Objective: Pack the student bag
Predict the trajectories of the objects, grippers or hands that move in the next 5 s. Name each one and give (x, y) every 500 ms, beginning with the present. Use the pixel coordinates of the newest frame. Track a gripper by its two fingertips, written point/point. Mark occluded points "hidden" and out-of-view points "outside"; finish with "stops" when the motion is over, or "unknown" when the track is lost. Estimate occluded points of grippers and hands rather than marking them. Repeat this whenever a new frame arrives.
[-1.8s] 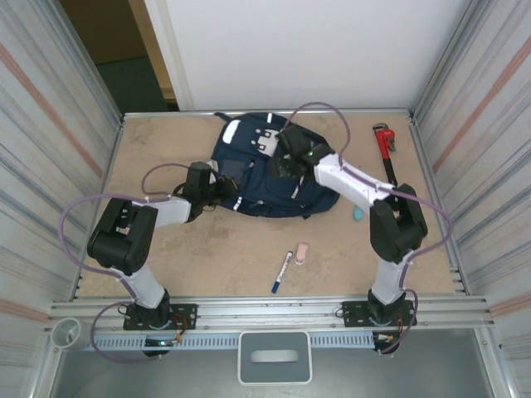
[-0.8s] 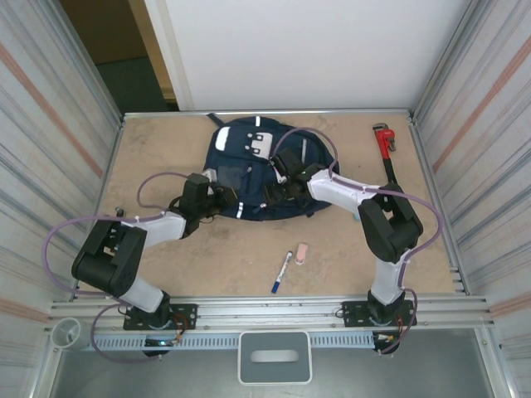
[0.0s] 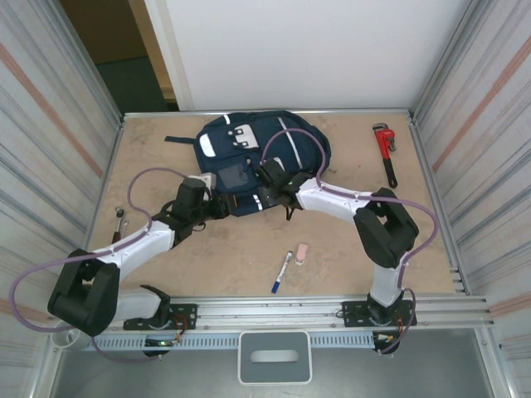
navy blue backpack: (261, 160) (261, 160) (261, 160) (260, 160) (260, 160) (262, 162) (258, 163) (254, 164) (247, 167) (247, 169) (245, 172)
robot's left gripper: (220, 203)/(233, 201) (220, 204)/(233, 203) (220, 204)/(233, 203) (220, 204)/(233, 203) (219, 191)/(236, 194) (252, 180)/(261, 196) (257, 189)/(258, 190) (237, 185)/(238, 188) (259, 183)/(263, 201) (266, 189)/(266, 190) (243, 185)/(244, 190)
robot's right gripper: (268, 193)/(287, 186) (272, 195)/(287, 190) (275, 191)/(283, 189) (279, 191)/(280, 190) (281, 188)/(281, 188) (284, 189)/(284, 189) (287, 192)/(287, 192) (304, 189)/(305, 189) (286, 190)/(286, 190) (286, 192)/(286, 192) (293, 191)/(294, 191)

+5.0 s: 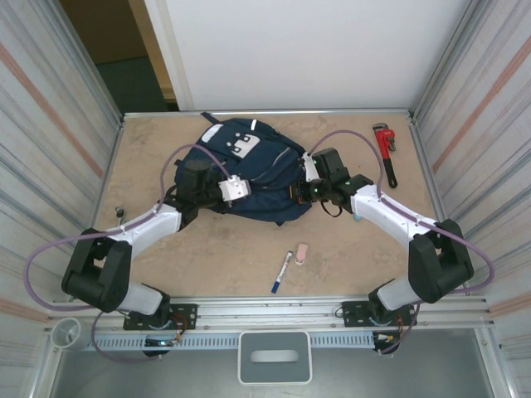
navy blue backpack: (245, 172) (243, 174) (241, 175) (241, 175) (241, 173) (241, 176) (241, 178) (241, 180) (239, 182) stops
robot's left gripper: (243, 185)/(245, 190) (263, 186)/(267, 205) (265, 194)/(266, 196) (242, 189)/(243, 191) (242, 178)/(251, 199) (252, 188)/(253, 189) (229, 179)/(234, 189) (256, 181)/(263, 200) (251, 189)/(251, 190) (240, 192)/(240, 193) (243, 194)/(243, 195)
robot's right gripper: (294, 191)/(294, 191) (278, 194)/(278, 194) (279, 196)/(280, 196) (290, 183)/(291, 183) (276, 186)/(277, 185) (275, 186)/(275, 186) (285, 181)/(285, 181) (276, 185)/(276, 185) (279, 184)/(279, 184) (291, 171)/(301, 173) (296, 167)/(308, 175)

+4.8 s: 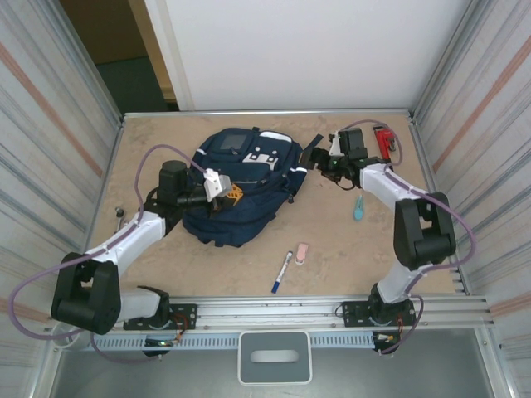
navy blue backpack: (241, 185) (253, 179) (267, 168) (265, 167) (264, 167) (264, 167) (264, 167) (264, 167) (265, 168) (265, 169) (259, 168)
robot's left gripper: (242, 194)/(242, 195) (249, 193)/(250, 195) (214, 166)/(229, 175) (238, 172)/(264, 186) (239, 170)/(262, 185) (227, 179)/(249, 190) (230, 189)/(240, 193) (237, 193)/(239, 193) (239, 194)/(239, 194) (238, 195)/(239, 195) (235, 201)/(235, 201)
robot's right gripper: (302, 161)/(318, 169) (307, 174)/(308, 174) (296, 198)/(307, 200) (299, 174)/(314, 176) (298, 179)/(312, 182) (298, 179)/(312, 182) (297, 179)/(312, 182) (298, 180)/(312, 182) (299, 184)/(318, 187) (310, 197)/(315, 199) (315, 175)/(315, 175)

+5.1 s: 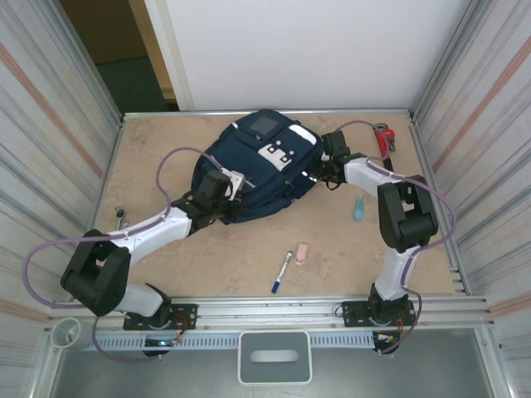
robot's left gripper: (238, 200)/(239, 201) (253, 198)/(253, 199) (248, 200)/(248, 200) (244, 198)/(244, 198) (272, 194)/(273, 194) (275, 194)/(275, 194) (265, 197)/(265, 197) (264, 200)/(264, 200) (274, 203)/(275, 203) (273, 204)/(274, 204) (248, 202)/(249, 203)
robot's right gripper: (314, 171)/(316, 171) (297, 184)/(315, 190) (294, 197)/(294, 197) (304, 178)/(304, 178) (311, 163)/(322, 169) (287, 199)/(298, 203) (304, 195)/(304, 195) (310, 171)/(310, 171) (307, 193)/(320, 199) (301, 200)/(302, 200) (312, 191)/(312, 191)

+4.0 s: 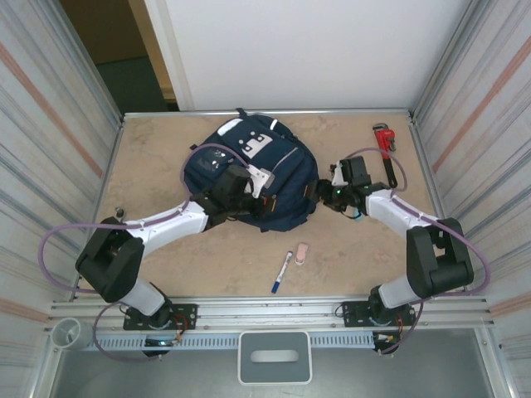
robot's left gripper: (274, 203)/(275, 203) (273, 204)/(274, 204) (248, 202)/(248, 203) (233, 198)/(241, 201) (257, 178)/(277, 193) (270, 166)/(292, 184) (278, 163)/(298, 182) (276, 169)/(290, 182) (275, 170)/(287, 179) (279, 175)/(279, 175) (275, 167)/(275, 167)
robot's right gripper: (307, 193)/(320, 199) (302, 200)/(302, 200) (312, 191)/(312, 191) (311, 192)/(311, 192) (312, 190)/(339, 192) (343, 190)/(373, 195) (351, 193)/(379, 202) (349, 196)/(377, 204) (349, 198)/(377, 205) (353, 201)/(374, 206) (356, 208)/(361, 209)

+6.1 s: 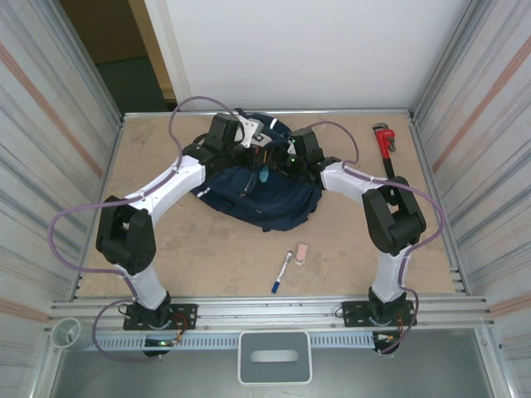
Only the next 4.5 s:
pink eraser: (301, 254) (301, 254) (304, 254) (307, 255) (296, 226) (285, 196) (274, 167) hidden (275, 158) (275, 158)
robot's right gripper: (262, 158)/(272, 165) (282, 183)/(298, 186) (290, 245)/(315, 243) (303, 250)/(316, 250) (311, 232)/(317, 233) (285, 163)/(289, 165) (273, 162)/(283, 168) (269, 160)/(273, 161) (275, 174)/(288, 178) (272, 252)/(299, 246)

